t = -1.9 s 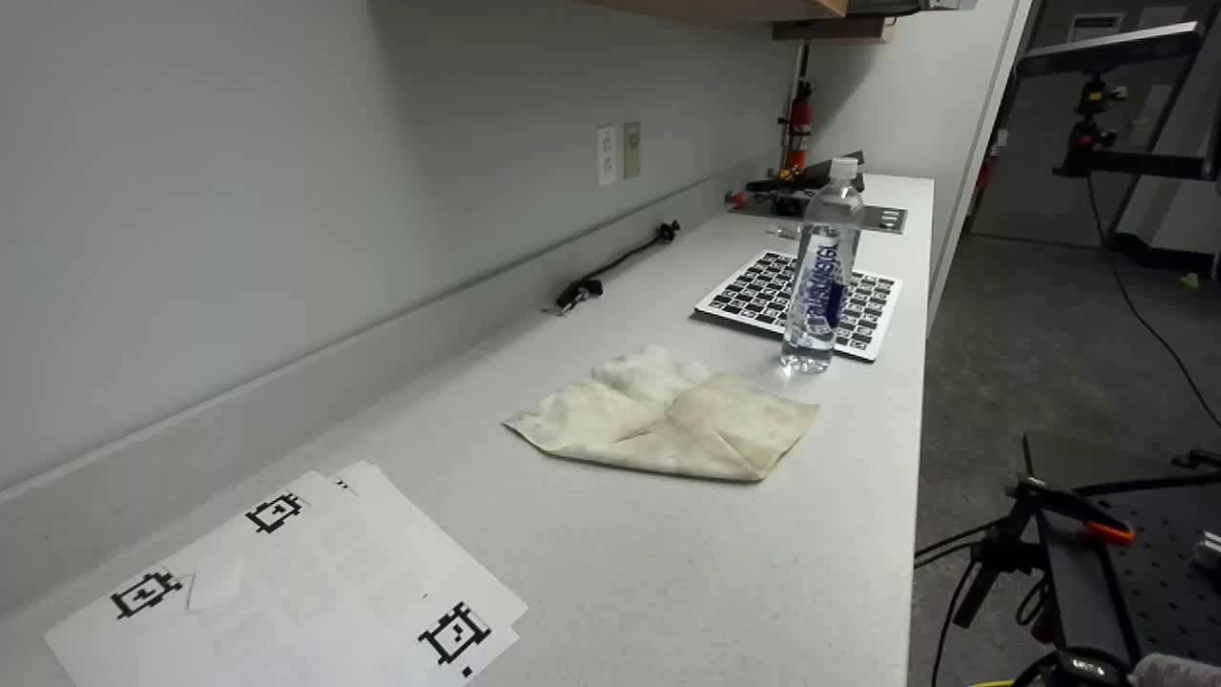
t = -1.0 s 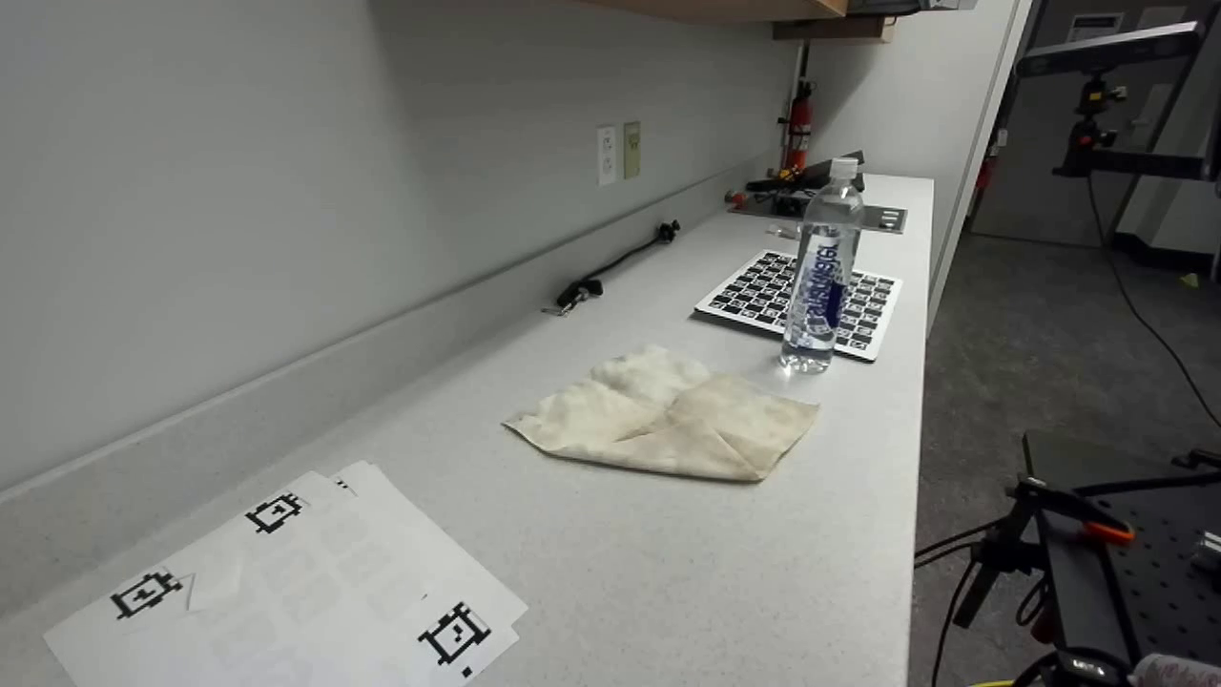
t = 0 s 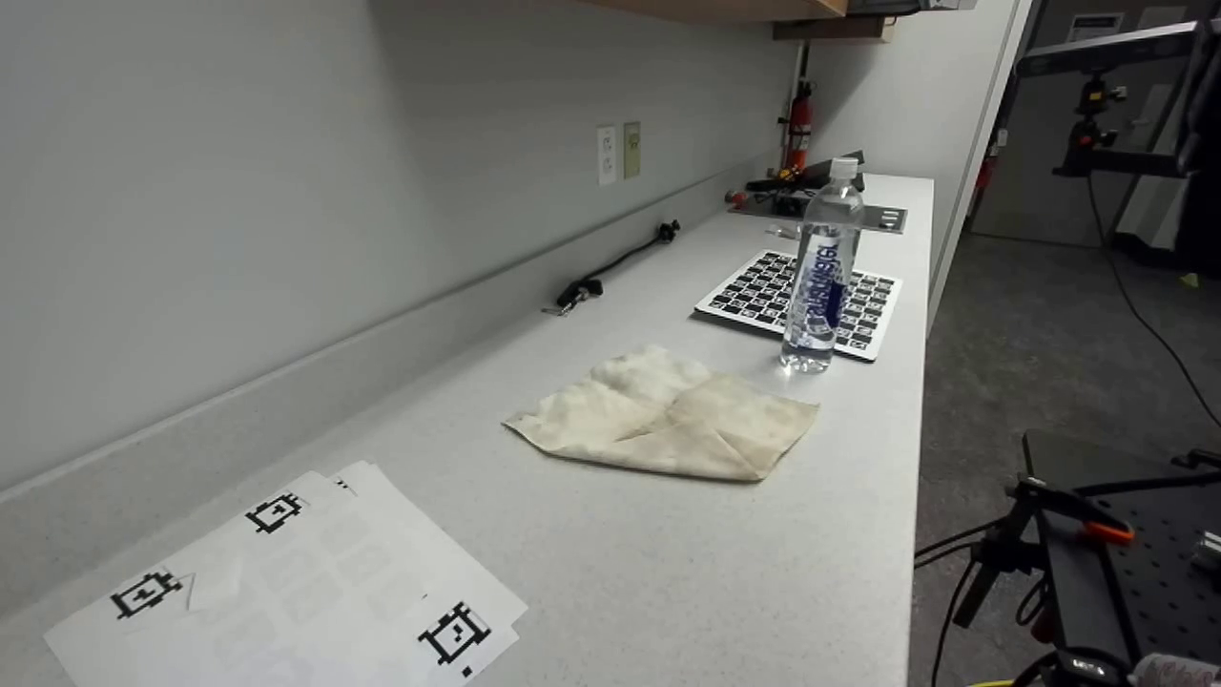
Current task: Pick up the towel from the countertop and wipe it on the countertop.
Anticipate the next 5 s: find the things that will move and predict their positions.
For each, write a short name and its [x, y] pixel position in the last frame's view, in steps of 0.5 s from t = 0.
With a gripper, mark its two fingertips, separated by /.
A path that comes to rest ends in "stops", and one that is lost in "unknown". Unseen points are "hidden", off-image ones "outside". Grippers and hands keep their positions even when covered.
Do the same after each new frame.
gripper: [1199, 248]/outside [999, 200]/[994, 236] [852, 211]/[816, 244] [799, 235]/[758, 270] [793, 238]/[752, 273] [766, 252]/[723, 283] [716, 287]/[674, 316] [699, 331]/[660, 362] [704, 365]/[667, 398] [708, 387]/[671, 420] [697, 397]/[669, 422]

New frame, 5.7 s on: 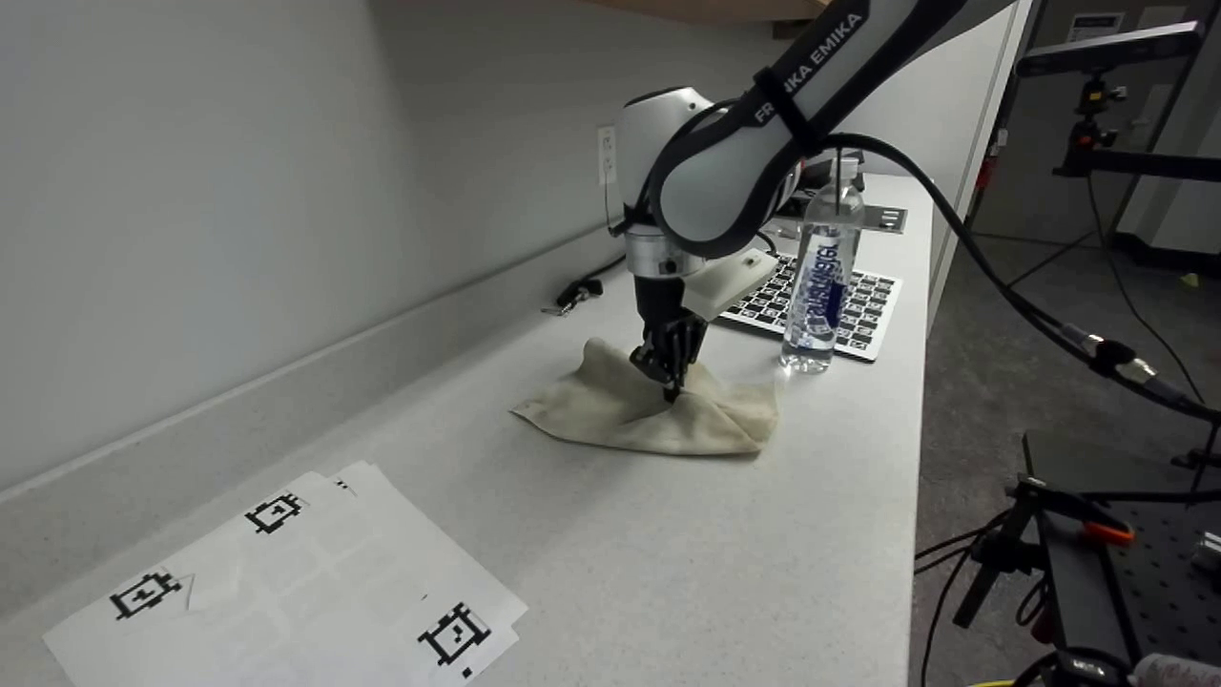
stained beige towel: [653, 406] [644, 433] [635, 460] [673, 526] [698, 583] [637, 574] [576, 565] [526, 557] [531, 556] [583, 563] [665, 566]
gripper: [676, 398]/[675, 399] [659, 395]/[657, 397] [663, 428]/[662, 430] [696, 489]/[696, 492] [742, 546]/[742, 550] [717, 536]/[718, 540] [618, 494]/[617, 497] [566, 508]/[565, 510] [565, 514]/[564, 517] [612, 528]/[612, 531] [700, 535]/[700, 538]

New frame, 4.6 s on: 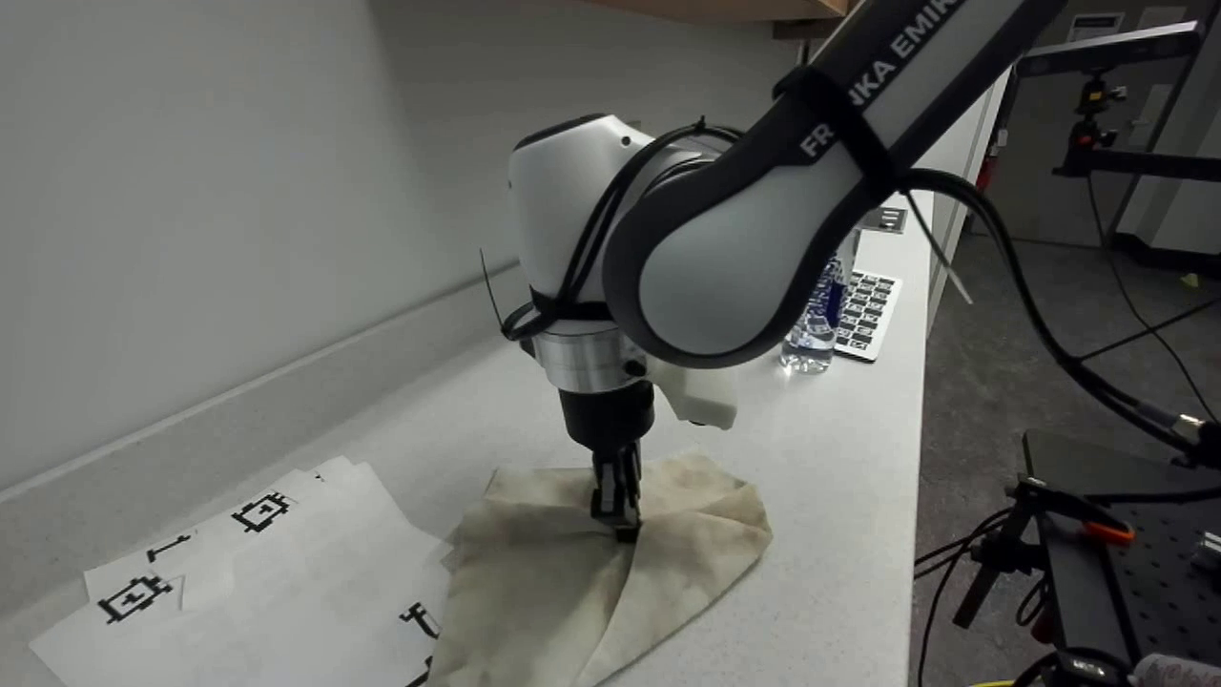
stained beige towel: [593, 565] [683, 567] [616, 555] [538, 543] [460, 531] [469, 525] [540, 528] [636, 534] [702, 537] [674, 538] [632, 536]
gripper: [628, 531]/[628, 534] [714, 534]/[714, 537] [709, 525]/[710, 528] [600, 505]/[600, 508] [512, 482]/[512, 485] [518, 490]/[517, 493] [581, 498]/[580, 501] [674, 503]/[674, 506] [751, 507]/[751, 510] [716, 505]/[716, 508] [611, 469]/[611, 472]

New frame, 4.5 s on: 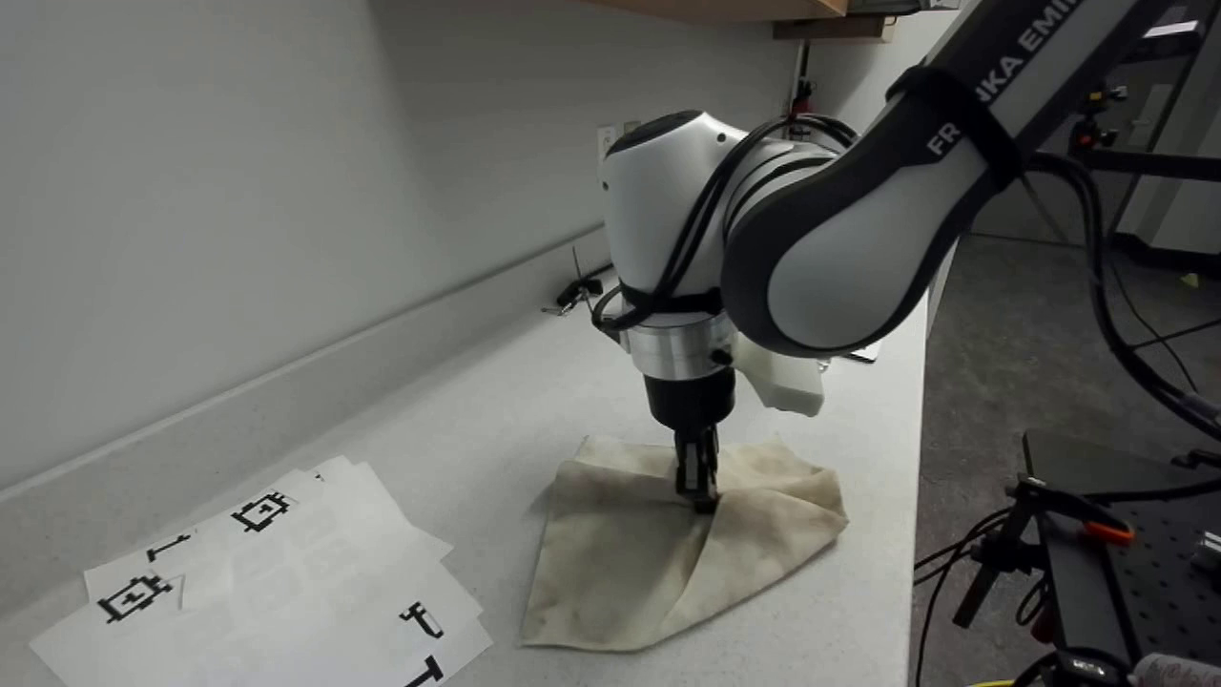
stained beige towel: [672, 538] [629, 536] [586, 533] [600, 562] [654, 610] [696, 650] [703, 674] [702, 660] [700, 646] stops
gripper: [709, 504]/[709, 507] [606, 466]/[605, 469] [586, 463]/[585, 466] [643, 517]/[642, 521] [686, 547]/[686, 551] [722, 600]/[723, 605] [730, 633]/[732, 640] [720, 599]/[748, 678] [705, 543]/[742, 660] [713, 477]/[739, 574] [753, 416]/[767, 496]

